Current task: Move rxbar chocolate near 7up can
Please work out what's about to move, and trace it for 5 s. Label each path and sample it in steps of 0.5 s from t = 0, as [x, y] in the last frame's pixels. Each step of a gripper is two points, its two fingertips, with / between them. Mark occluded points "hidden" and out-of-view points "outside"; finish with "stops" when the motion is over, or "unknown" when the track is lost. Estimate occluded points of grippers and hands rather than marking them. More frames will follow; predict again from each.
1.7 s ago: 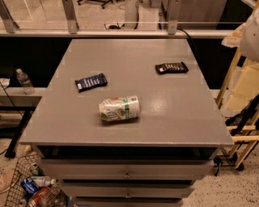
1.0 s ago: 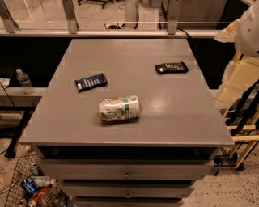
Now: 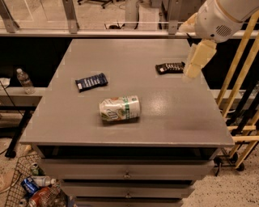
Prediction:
robot gripper: [186, 80]/[179, 30] [182, 76]/[175, 31] [178, 72]/[172, 32] [177, 72]/[174, 35] [174, 74]/[174, 41] [170, 77]/[171, 48] [168, 80]/[170, 53] [169, 81]/[171, 56] [169, 80]/[170, 63] [169, 76]/[170, 65] [170, 73]/[170, 66]

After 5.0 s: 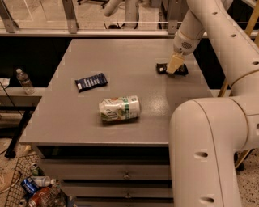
black rxbar chocolate bar: [172, 69] [167, 57] [159, 56] [148, 59] [138, 63] [133, 72] [129, 80] [126, 86] [125, 86] [122, 84] [115, 91]
robot gripper: [170, 73]/[170, 66] [165, 62]/[165, 54] [157, 60]/[156, 52] [148, 63]/[146, 55] [138, 66]/[136, 57] [134, 75]/[130, 66] [130, 84]/[125, 74] [127, 89]/[121, 80] [125, 89]/[120, 80] [122, 87]/[118, 78] [121, 87]/[113, 71]

